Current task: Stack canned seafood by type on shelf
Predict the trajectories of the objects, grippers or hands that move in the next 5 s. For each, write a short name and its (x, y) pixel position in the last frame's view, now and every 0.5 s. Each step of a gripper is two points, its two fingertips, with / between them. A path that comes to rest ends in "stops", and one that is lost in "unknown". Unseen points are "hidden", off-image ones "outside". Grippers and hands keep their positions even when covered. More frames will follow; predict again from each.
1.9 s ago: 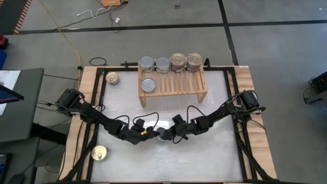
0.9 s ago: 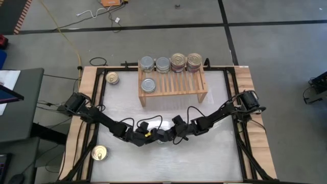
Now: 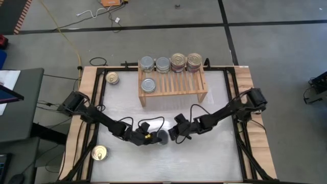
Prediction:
silver can: (162, 137) (157, 128) (151, 112) (151, 100) (150, 88) (149, 82) stops
robot's left gripper: (159, 141)/(162, 141) (155, 133)/(157, 133) (150, 117)/(150, 116) (144, 91)/(145, 89) (148, 86)/(150, 84) (148, 86)/(150, 84) (147, 87)/(149, 85) (148, 88)/(150, 86) (148, 90)/(150, 88) stops
robot's right gripper: (168, 131)/(168, 131) (179, 128)/(180, 127) (180, 128)/(180, 128) (180, 124)/(180, 124) (179, 121)/(179, 121) stops

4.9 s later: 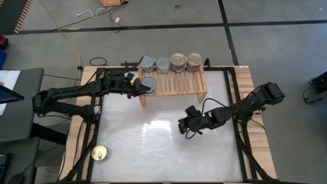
robot's left gripper: (148, 92)/(151, 89) (148, 92)/(151, 89) (147, 89)/(150, 87) (146, 86)/(149, 84) (146, 86)/(149, 84) (146, 86)/(149, 84) (147, 89)/(149, 87) (138, 87)/(141, 85) (134, 85)/(136, 84) (130, 83)/(134, 84) (117, 79)/(124, 79)
robot's right gripper: (179, 121)/(179, 121) (168, 116)/(168, 116) (153, 114)/(153, 113) (149, 99)/(149, 99) (143, 97)/(144, 97) (146, 92)/(147, 92) (147, 92)/(147, 92) (147, 92)/(147, 92) (158, 98)/(159, 98) (176, 121)/(176, 121) (186, 120)/(187, 120)

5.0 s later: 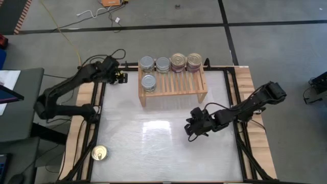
gold pull-tab can: (112, 78) (112, 78) (112, 78) hidden hidden hidden hidden hidden hidden (108, 101) (108, 100)
robot's left gripper: (117, 79)/(124, 79) (112, 77)/(119, 77) (112, 81)/(118, 81) (113, 88)/(120, 90) (117, 100)/(124, 103) (112, 115)/(119, 116) (113, 112)/(120, 111) (114, 103)/(120, 102) (112, 97)/(119, 96) (109, 94)/(118, 91) (102, 95)/(112, 93)
robot's right gripper: (186, 120)/(187, 120) (186, 119)/(186, 118) (186, 118)/(186, 118) (186, 122)/(186, 122) (185, 123)/(185, 123) (182, 127)/(182, 127) (178, 128)/(178, 128) (178, 127)/(178, 127) (177, 124)/(177, 123) (176, 120)/(176, 120) (175, 119)/(175, 119)

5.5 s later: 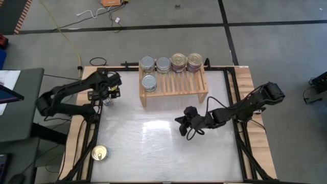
gold pull-tab can: (107, 100) (106, 99) (113, 103) (136, 112) (152, 120) (167, 128) (170, 129) (171, 127) (172, 124) (173, 120) (174, 118)
robot's left gripper: (100, 100)/(110, 98) (103, 102)/(109, 101) (109, 105)/(115, 104) (132, 113)/(136, 113) (158, 128)/(161, 129) (167, 132)/(169, 132) (167, 132)/(170, 132) (168, 130)/(171, 131) (172, 127)/(173, 127) (173, 122)/(173, 123) (172, 120)/(173, 121)
robot's right gripper: (175, 120)/(175, 119) (175, 120)/(176, 120) (175, 120)/(176, 120) (177, 125)/(178, 124) (207, 134)/(207, 133) (209, 135)/(210, 135) (197, 136)/(200, 134) (184, 140)/(188, 136) (179, 133)/(181, 129) (178, 124)/(180, 121) (176, 120)/(179, 117)

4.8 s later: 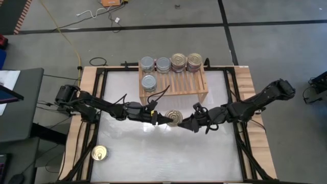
gold pull-tab can: (174, 118) (173, 118) (173, 117) (173, 117) (175, 116) (185, 98) (194, 81) (194, 79) stops
robot's left gripper: (173, 121)/(173, 121) (172, 121)/(173, 122) (172, 121)/(173, 121) (172, 119)/(173, 119) (168, 115)/(171, 116) (146, 96)/(146, 103) (133, 85)/(135, 94) (132, 83)/(135, 92) (132, 83)/(135, 92) (132, 83)/(135, 92) (135, 87)/(138, 94)
robot's right gripper: (178, 123)/(180, 121) (176, 117)/(178, 115) (176, 115)/(178, 113) (176, 115)/(178, 113) (177, 115)/(179, 113) (189, 97)/(191, 98) (197, 78)/(201, 81) (197, 77)/(201, 80) (198, 77)/(203, 80) (200, 77)/(205, 80) (203, 93)/(208, 94)

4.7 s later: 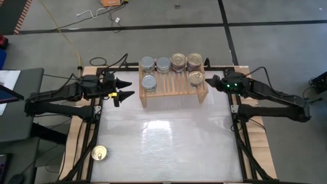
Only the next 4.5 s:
gold pull-tab can: (100, 153) (100, 153) (100, 153) (100, 153) (100, 153) (100, 153) hidden hidden hidden (137, 132)
robot's left gripper: (132, 84)/(135, 92) (140, 94)/(145, 100) (139, 118)/(146, 120) (110, 136)/(119, 141) (93, 145)/(98, 154) (89, 152)/(94, 161) (107, 158)/(112, 166) (130, 149)/(136, 154) (153, 139)/(158, 146) (138, 137)/(146, 141)
robot's right gripper: (204, 79)/(209, 82) (201, 104)/(207, 104) (202, 128)/(207, 125) (202, 134)/(208, 130) (200, 132)/(206, 128) (196, 129)/(202, 126) (194, 128)/(200, 126) (194, 129)/(200, 127) (194, 132)/(199, 129) (193, 134)/(197, 131)

